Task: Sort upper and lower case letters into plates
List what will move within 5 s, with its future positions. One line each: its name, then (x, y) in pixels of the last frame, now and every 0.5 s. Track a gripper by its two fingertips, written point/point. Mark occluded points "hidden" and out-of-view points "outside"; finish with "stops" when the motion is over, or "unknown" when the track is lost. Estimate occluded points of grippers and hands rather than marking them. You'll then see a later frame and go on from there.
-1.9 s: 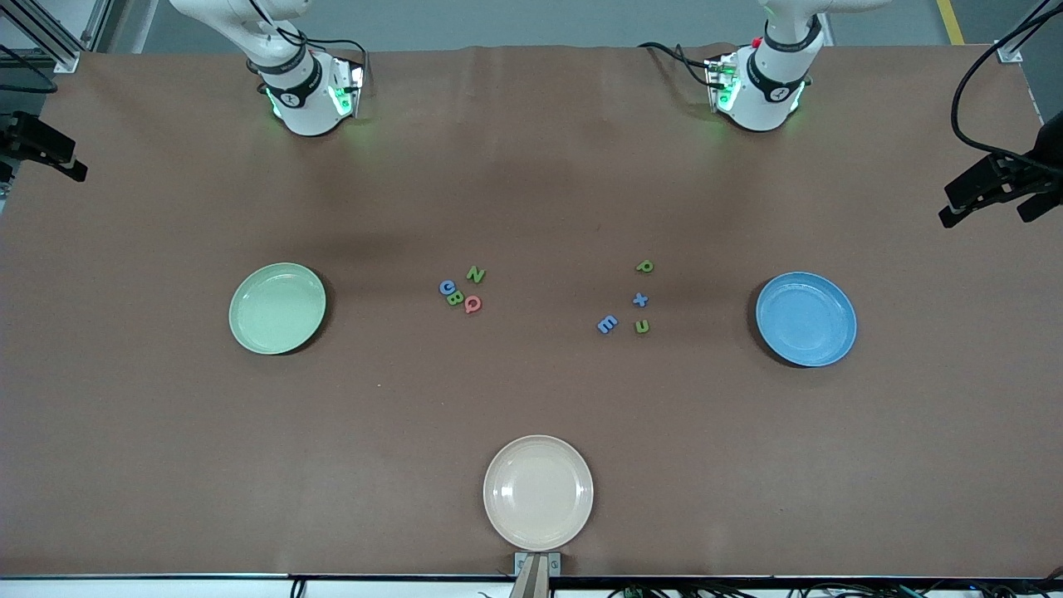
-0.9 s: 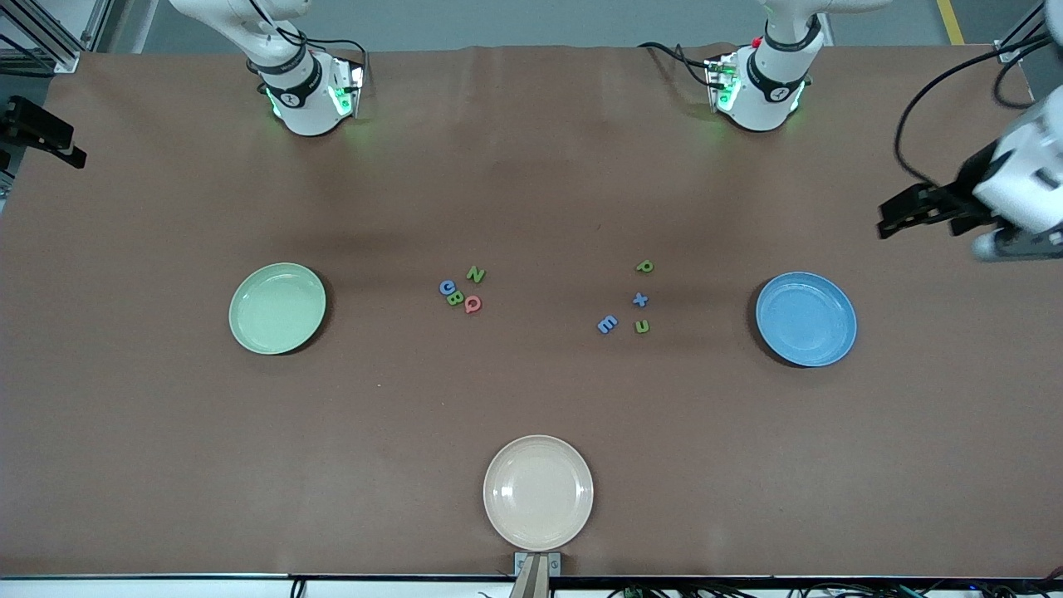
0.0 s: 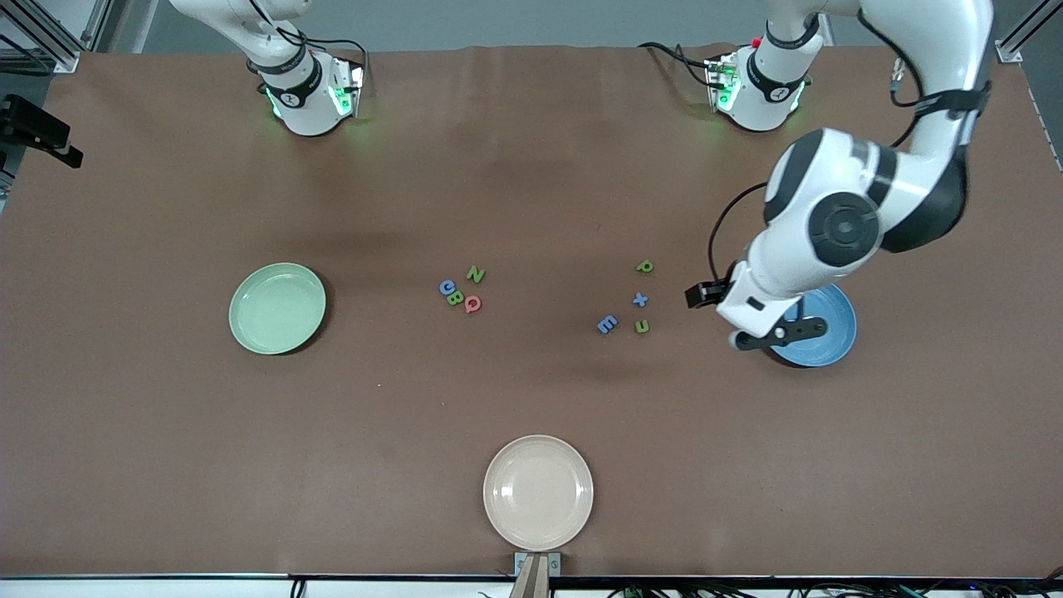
robot's left gripper: (699, 303)/(750, 293) (665, 314)/(711, 304) (644, 325)/(686, 313) (628, 327)/(667, 315) (633, 327)/(660, 319) (635, 327)/(650, 322) (653, 336)/(665, 332) (751, 321)/(764, 321) (795, 309)/(808, 311) (788, 309)/(800, 312) (768, 309)/(803, 317)
robot's right gripper: (7, 162)/(79, 162) (9, 161)/(80, 162) (8, 160)/(79, 162) (13, 161)/(83, 162) (10, 162)/(80, 163) (26, 216)/(95, 217) (122, 245)/(179, 262) (275, 258)/(316, 286) (412, 269)/(448, 292) (451, 266)/(486, 285) (455, 271)/(485, 286)

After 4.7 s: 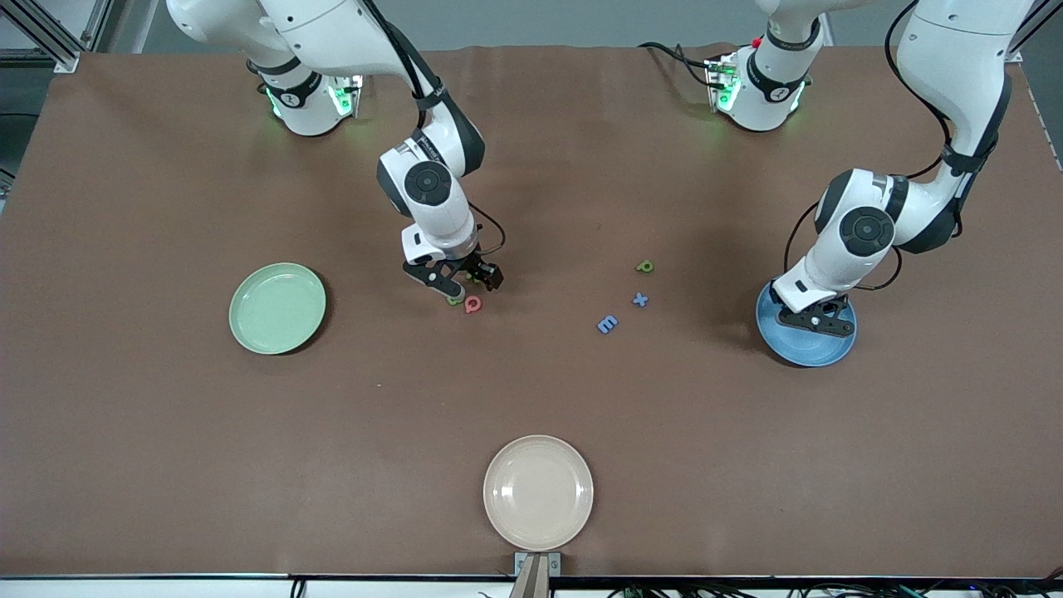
green letter N: (475, 274) hidden hidden hidden hidden hidden hidden hidden hidden (274, 287) (274, 287)
robot's left gripper: (785, 309)/(803, 312) (748, 306)/(795, 316) (660, 307)/(707, 318) (610, 298)/(649, 320) (599, 300)/(631, 324) (588, 301)/(615, 324) (591, 311)/(618, 333) (595, 315)/(612, 330) (597, 320)/(607, 328) (613, 337)/(624, 344) (702, 321)/(716, 326)
robot's right gripper: (457, 269)/(490, 286) (460, 274)/(483, 285) (465, 275)/(477, 281) (433, 268)/(446, 275) (340, 275)/(355, 281) (254, 282)/(269, 286) (257, 292)/(271, 295) (261, 290)/(284, 294) (284, 282)/(322, 296) (374, 273)/(408, 297) (397, 291)/(423, 312)

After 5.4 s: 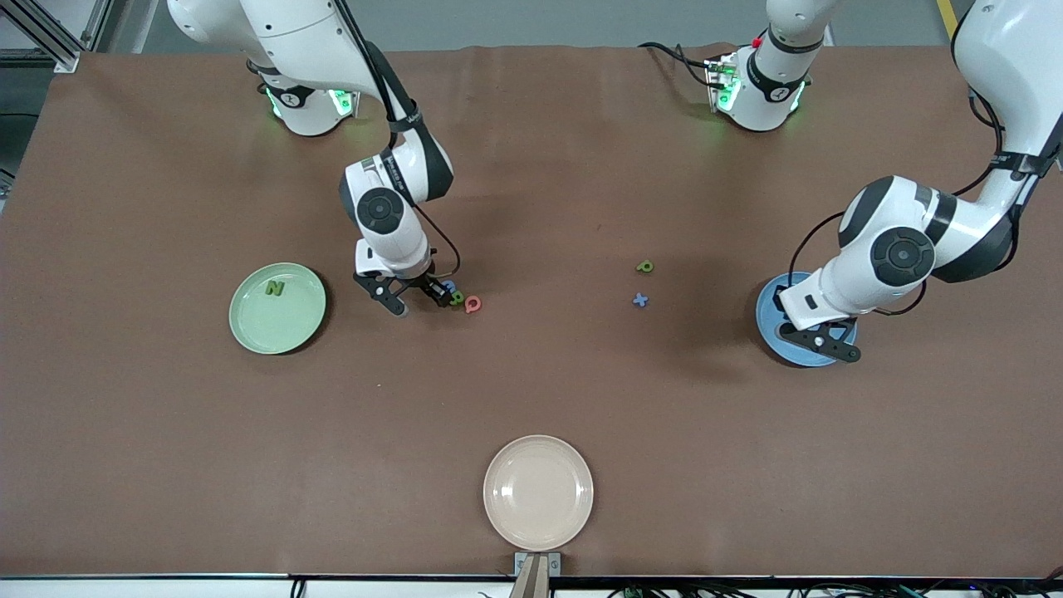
blue letter G: (447, 287) hidden hidden hidden hidden hidden hidden hidden hidden hidden (301, 287)
robot's left gripper: (788, 316)/(801, 321) (809, 320)/(822, 325) (808, 323)/(820, 329) (808, 323)/(821, 329) (794, 322)/(823, 337) (729, 312)/(776, 327) (648, 298)/(694, 299) (621, 295)/(664, 293) (619, 294)/(660, 290) (620, 297)/(658, 294) (622, 299)/(650, 297)
robot's right gripper: (416, 281)/(441, 301) (431, 272)/(455, 292) (438, 279)/(452, 291) (411, 289)/(422, 298) (323, 291)/(337, 298) (264, 287)/(278, 292) (292, 280)/(306, 284) (289, 283)/(307, 287) (296, 284)/(333, 302) (380, 283)/(410, 308) (411, 301)/(429, 319)

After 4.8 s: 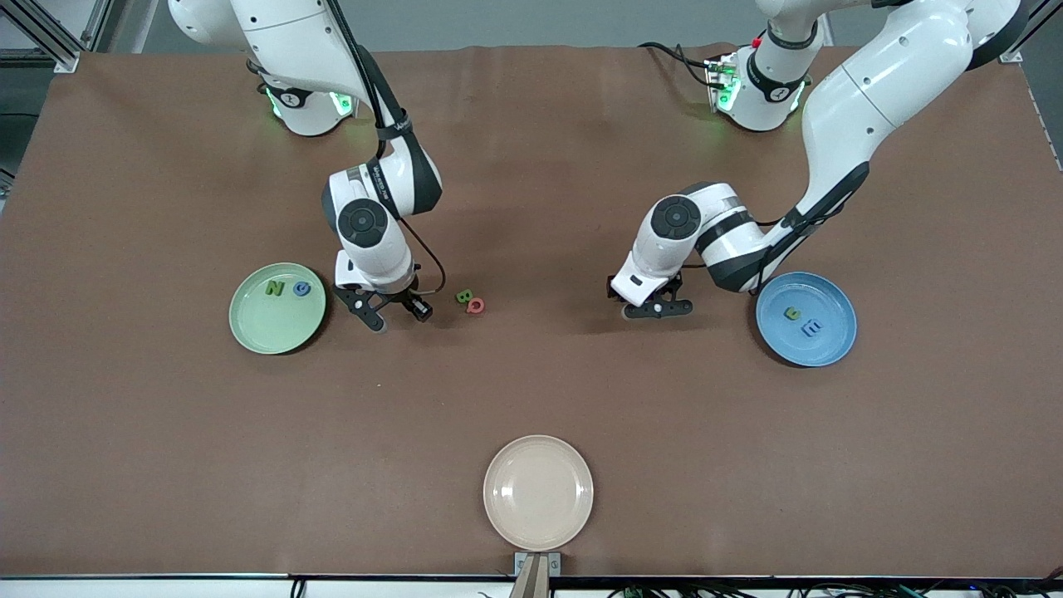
green letter B: (463, 296) (463, 296) (463, 296) (463, 296) hidden hidden hidden hidden (271, 314) stops
robot's left gripper: (621, 299)/(651, 296) (622, 300)/(650, 297) (625, 305)/(651, 303) (627, 306)/(650, 303) (631, 306)/(648, 304) (634, 306)/(649, 304) (686, 314)/(702, 313) (787, 322)/(803, 324) (827, 316)/(844, 319) (817, 314)/(833, 317) (799, 310)/(838, 319)
robot's right gripper: (402, 298)/(421, 316) (433, 298)/(451, 317) (448, 290)/(466, 309) (459, 289)/(473, 303) (438, 296)/(446, 305) (350, 298)/(360, 306) (265, 304)/(276, 309) (257, 303)/(273, 311) (268, 295)/(303, 314) (366, 285)/(396, 312) (429, 297)/(453, 327)

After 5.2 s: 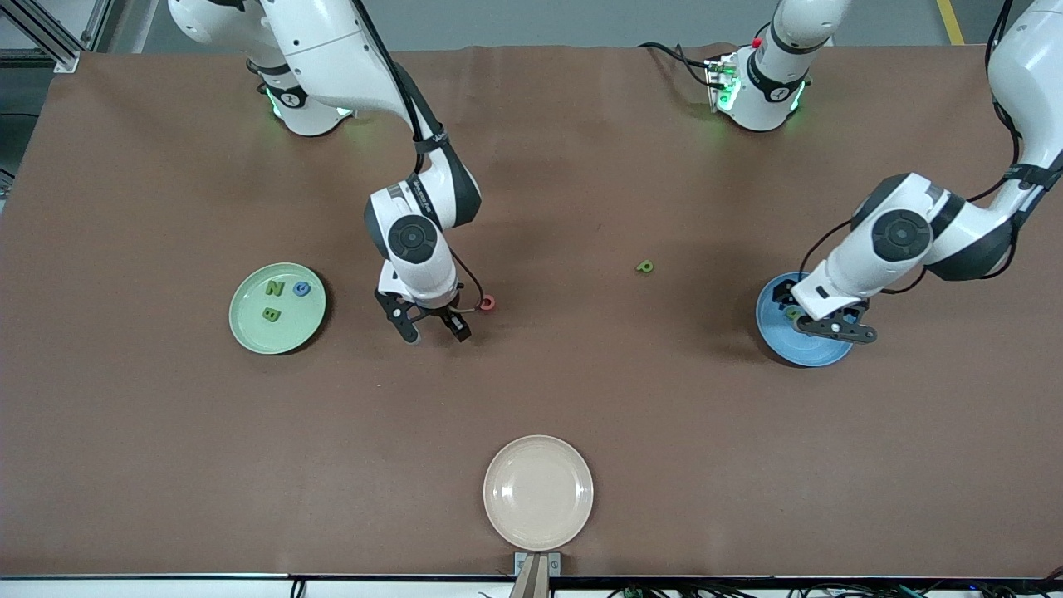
red letter Q: (485, 302) (485, 302) hidden hidden hidden hidden hidden hidden hidden (299, 306) (299, 306)
robot's left gripper: (783, 306)/(829, 314) (687, 287)/(732, 285) (638, 278)/(679, 268) (624, 279)/(660, 261) (622, 279)/(658, 263) (630, 276)/(666, 262) (627, 273)/(661, 261) (625, 272)/(654, 262) (627, 272)/(652, 264) stops
robot's right gripper: (439, 305)/(460, 333) (463, 304)/(479, 325) (478, 295)/(491, 312) (479, 298)/(488, 310) (446, 307)/(456, 320) (330, 317)/(343, 326) (265, 313)/(280, 319) (282, 307)/(297, 311) (273, 303)/(303, 311) (192, 306)/(241, 313) (153, 302)/(207, 309)

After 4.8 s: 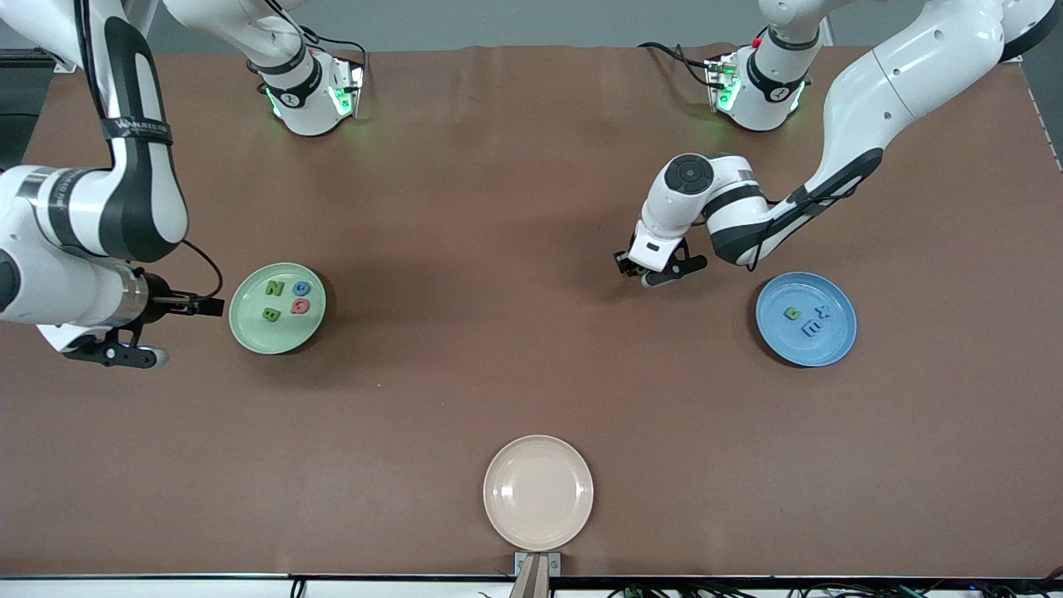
robot's left gripper: (629, 273)/(645, 267) (626, 281)/(641, 276) (635, 300)/(650, 294) (703, 317)/(720, 313) (772, 321)/(791, 319) (792, 320)/(810, 320) (789, 326)/(807, 327) (784, 326)/(817, 328) (783, 328)/(829, 330) stops
robot's right gripper: (165, 301)/(218, 308) (135, 295)/(191, 302) (60, 268)/(120, 275) (29, 265)/(93, 273) (39, 264)/(104, 269) (37, 263)/(103, 268) (59, 266)/(120, 268) (61, 259)/(121, 260) (48, 243)/(112, 244) (31, 223)/(97, 224) (2, 177)/(70, 179)

